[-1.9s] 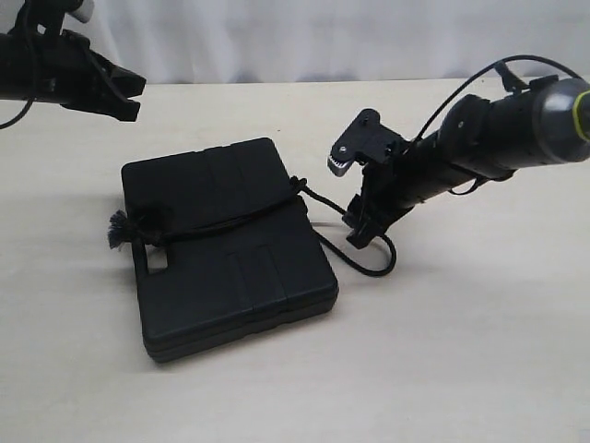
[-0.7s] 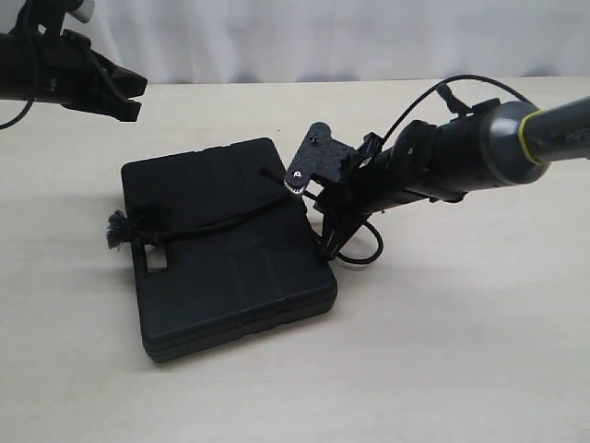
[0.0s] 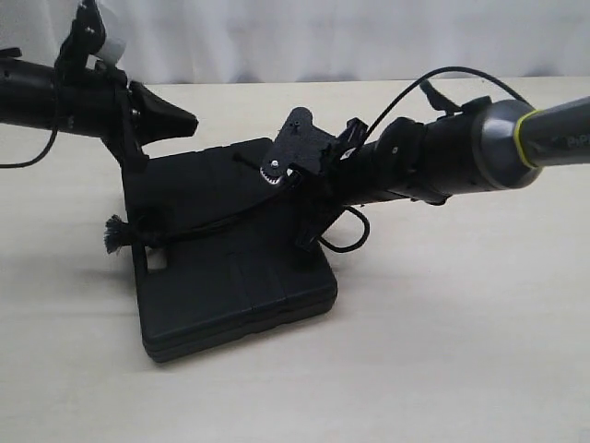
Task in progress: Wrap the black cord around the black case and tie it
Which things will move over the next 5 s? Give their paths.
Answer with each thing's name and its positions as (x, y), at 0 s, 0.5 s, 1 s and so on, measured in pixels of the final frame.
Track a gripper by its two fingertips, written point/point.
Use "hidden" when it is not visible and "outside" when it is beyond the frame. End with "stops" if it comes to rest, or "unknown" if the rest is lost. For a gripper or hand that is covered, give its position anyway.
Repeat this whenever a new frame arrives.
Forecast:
black cord: (243, 213) (251, 210) (251, 209) (251, 207) (251, 206) (251, 204) (246, 186) (245, 177) (255, 196) stops
robot's left gripper: (193, 120)/(193, 120) (209, 144)/(212, 153) (208, 144)/(212, 153) (206, 143)/(209, 153) (205, 143)/(209, 153) (205, 143)/(209, 153) (205, 143)/(209, 153) (219, 161)/(223, 170) (221, 170)/(225, 180) (214, 169)/(219, 179) (214, 169)/(219, 179)
robot's right gripper: (299, 197)/(300, 193) (278, 206)/(298, 169) (261, 162)/(290, 130) (251, 174)/(277, 143) (261, 180)/(286, 150) (273, 167)/(276, 164) (270, 108)/(273, 106) (269, 21)/(272, 19) (243, 102)/(268, 80) (263, 160)/(282, 137) (270, 168)/(289, 145)

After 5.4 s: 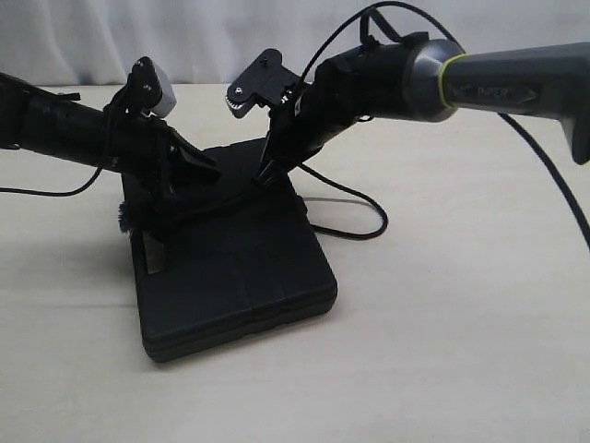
black plastic case: (225, 246) (225, 246) (225, 246) (225, 246) (225, 246) (225, 246) (225, 246) (225, 246) (225, 244) (254, 234) (276, 230)
black cord: (255, 198) (247, 164) (254, 166) (270, 176) (288, 182) (252, 199) (252, 200) (251, 201) (249, 197) (260, 187) (269, 181)
robot's left gripper: (214, 169)/(219, 179) (217, 170)/(221, 180) (217, 179)/(220, 190) (202, 198)/(204, 209) (198, 195)/(200, 206) (195, 192)/(198, 203) (192, 187)/(195, 198) (191, 187)/(195, 198) (190, 184)/(193, 195) (192, 195)/(194, 207) (224, 145)/(229, 154)
robot's right gripper: (275, 153)/(277, 151) (260, 59)/(262, 57) outside outside (485, 27)/(489, 27) (432, 54)/(468, 36) (359, 173)/(358, 132) (337, 183)/(332, 147) (323, 145)/(323, 141) (331, 101)/(332, 97) (331, 107)/(333, 104)

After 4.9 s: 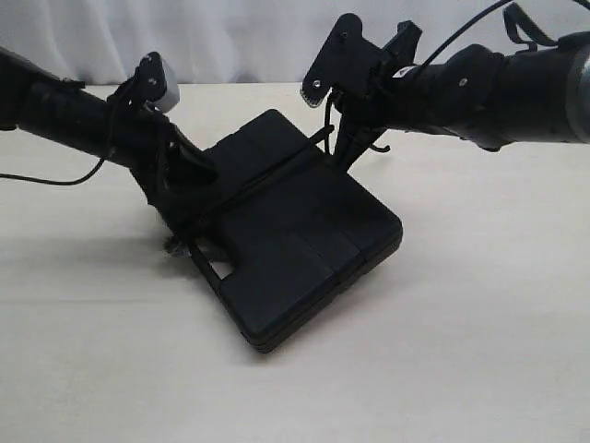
black plastic case: (277, 227) (273, 244) (273, 254) (279, 251) (284, 248) (287, 247) (287, 247) (287, 247) (287, 247) (283, 247) (255, 247)
black cord: (269, 179) (268, 190) (271, 197) (279, 197) (287, 197) (290, 196) (290, 193) (290, 192) (290, 192) (288, 193) (272, 197)
robot's left gripper: (214, 170)/(217, 180) (279, 148)/(283, 159) (288, 176)/(288, 176) (289, 190)/(289, 190) (289, 191)/(289, 191) (290, 188)/(290, 188) (296, 167)/(296, 167) (297, 168)/(297, 168) (259, 120)/(259, 120) (237, 106)/(237, 106) (237, 106)/(237, 106)
robot's right gripper: (332, 101)/(334, 97) (326, 133)/(328, 129) (340, 138)/(342, 135) (365, 137)/(368, 134) (396, 167)/(398, 165) (416, 180)/(420, 176) (436, 154)/(467, 137) (494, 134)/(532, 121) (408, 167)/(411, 166) (411, 233)/(414, 232) (342, 269)/(344, 268)

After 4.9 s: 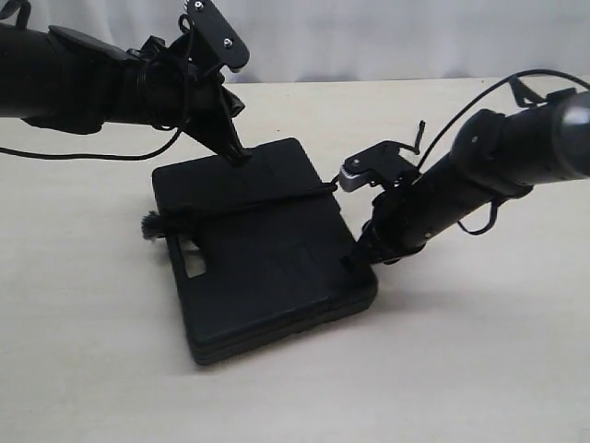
black plastic case: (260, 247) (237, 247) (215, 247) stops
black cord: (272, 197) (271, 199) (269, 202) (269, 202) (273, 202) (279, 203) stops
robot's right gripper: (360, 261)/(362, 260) (313, 252)/(315, 250) (400, 178)/(406, 172) (374, 191)/(395, 169) (404, 195)/(406, 193) (419, 219)/(432, 206) (453, 219)/(472, 207) (435, 210)/(460, 187) (445, 209)/(447, 206) (450, 205)/(452, 202) (418, 200)/(438, 180)

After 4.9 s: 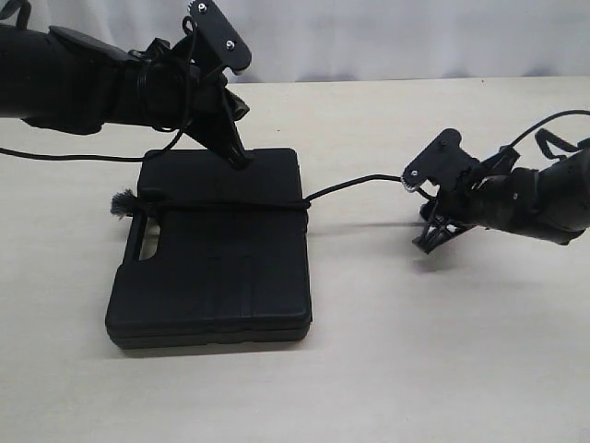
robot's left gripper: (242, 109)/(242, 109) (242, 109)/(242, 109) (242, 109)/(242, 109) (242, 109)/(242, 109) (242, 109)/(242, 109) (228, 84)/(228, 84) (56, 22)/(56, 22) outside outside outside outside
robot's right gripper: (425, 215)/(452, 186) (412, 207)/(416, 203) (431, 231)/(433, 228) (441, 225)/(443, 222) (479, 247)/(498, 238) (525, 182)/(529, 181) outside outside outside stops

